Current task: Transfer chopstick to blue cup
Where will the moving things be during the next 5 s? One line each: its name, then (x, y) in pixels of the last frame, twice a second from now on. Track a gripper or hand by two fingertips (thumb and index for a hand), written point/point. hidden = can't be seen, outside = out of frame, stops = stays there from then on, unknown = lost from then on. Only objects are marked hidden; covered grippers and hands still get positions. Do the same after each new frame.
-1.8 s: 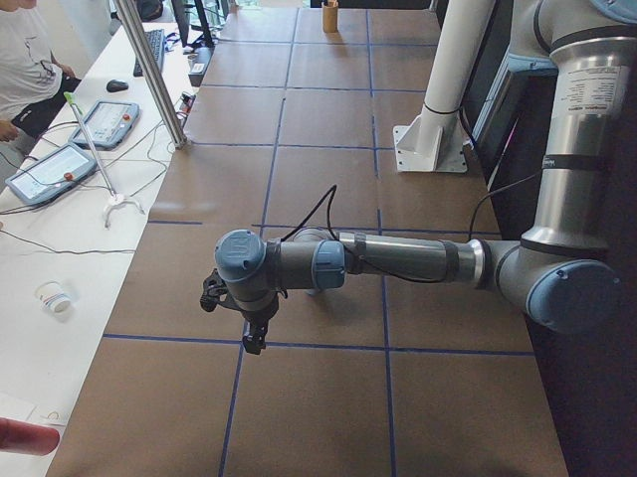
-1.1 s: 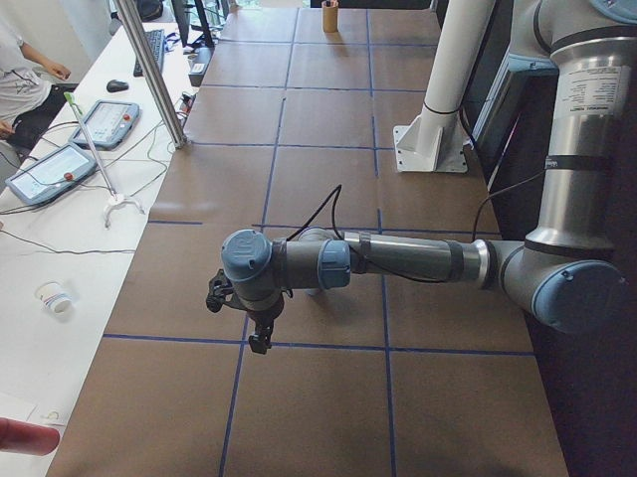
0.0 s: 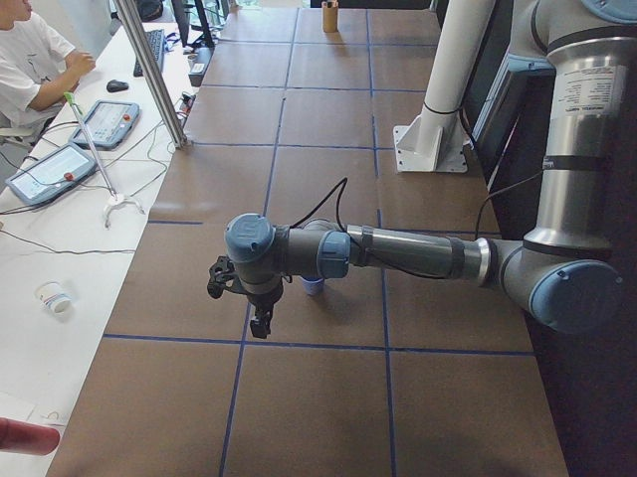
blue cup: (314, 279) (314, 279) (314, 279) (314, 277) (314, 273) (314, 270) (316, 239) (318, 195) (321, 152) (320, 135) (319, 135)
hand on the left: (87, 58)/(95, 63) (93, 58)/(100, 63) (98, 58)/(106, 63) stops
robot's left gripper: (267, 331)/(277, 296) (273, 317)/(283, 285) (289, 305)/(298, 276) (305, 302)/(314, 274) (311, 300)/(318, 277) (315, 287)/(315, 286) (305, 233)/(305, 232) (320, 168)/(320, 167) (327, 140)/(327, 139) (321, 135)/(321, 134) (319, 137)/(319, 135)

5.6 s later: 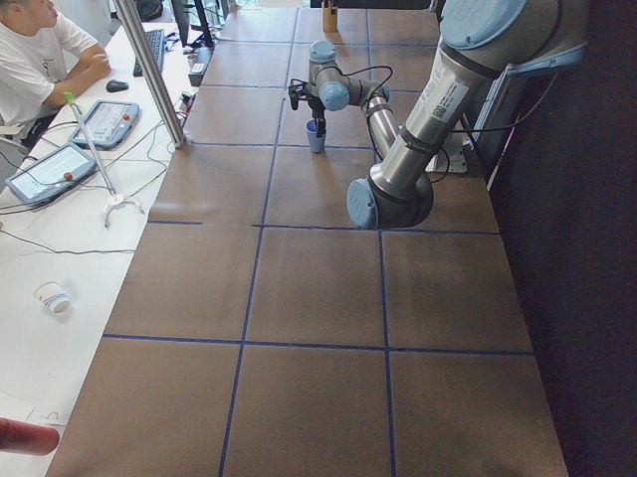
robot's left gripper: (320, 137)/(316, 120) (314, 151)/(311, 131) (313, 152)/(311, 132) (314, 150)/(312, 130) (314, 149)/(312, 130) (314, 145)/(312, 125) (314, 140)/(312, 119) stops
robot's right gripper: (332, 11)/(325, 5) (331, 4)/outside outside outside outside outside outside outside outside outside outside

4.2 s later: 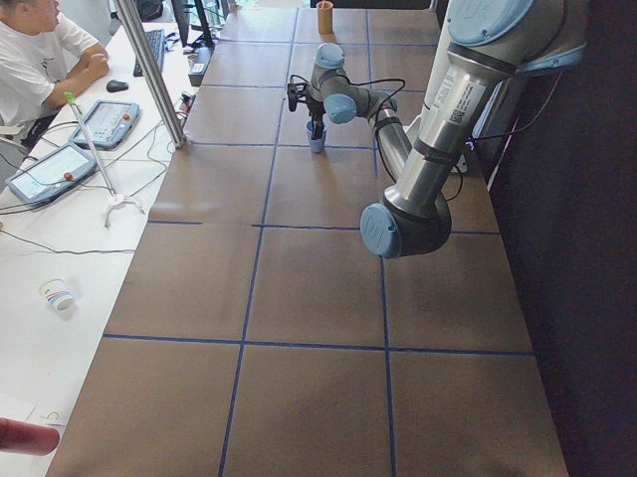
pink chopstick: hidden hidden hidden (310, 22) (312, 37) hidden hidden hidden hidden hidden hidden
robot's left gripper: (315, 139)/(312, 118) (315, 138)/(312, 116) (315, 140)/(312, 119) (314, 142)/(311, 121) (309, 146)/(307, 125) (304, 150)/(303, 129) (304, 150)/(303, 129) (305, 149)/(303, 127) (305, 149)/(303, 128) (305, 149)/(303, 128) (296, 164)/(297, 144)
robot's right gripper: outside outside outside outside (321, 25)/(320, 25) (330, 56)/(330, 55) (330, 70)/(330, 69) (330, 78)/(330, 78) (330, 87)/(329, 86) (324, 93)/(323, 89) (317, 80)/(317, 73)

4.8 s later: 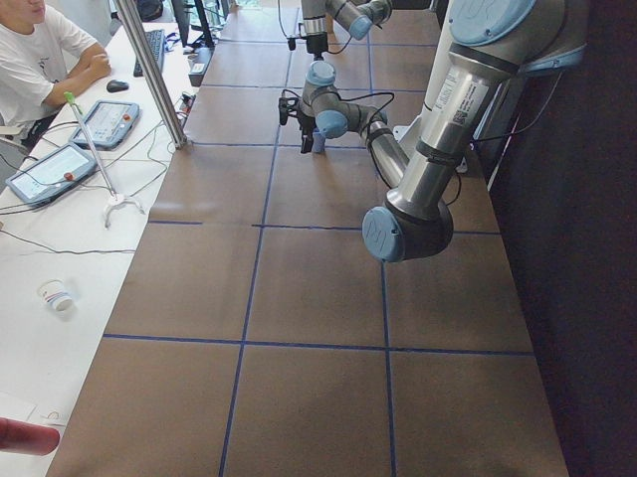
hand on the right: outside outside outside (21, 54)/(16, 60) (55, 43)/(50, 48) (90, 32)/(84, 36) (116, 19)/(121, 19) (120, 17)/(127, 17) (116, 23)/(123, 25) (93, 30)/(99, 35) (58, 36)/(62, 46)
robot's left gripper: (304, 152)/(303, 131) (279, 184)/(284, 165) (250, 226)/(264, 207) (246, 279)/(265, 255) (247, 306)/(265, 275) (259, 318)/(275, 286) (271, 338)/(286, 305) (277, 343)/(291, 309) (276, 340)/(290, 307) (270, 333)/(285, 301) (264, 323)/(282, 292)
robot's right gripper: (322, 89)/(320, 83) (314, 69)/(312, 62) (314, 45)/(309, 37) (324, 17)/(317, 10) (329, 7)/(322, 0) (331, 4)/outside (331, 1)/outside stops

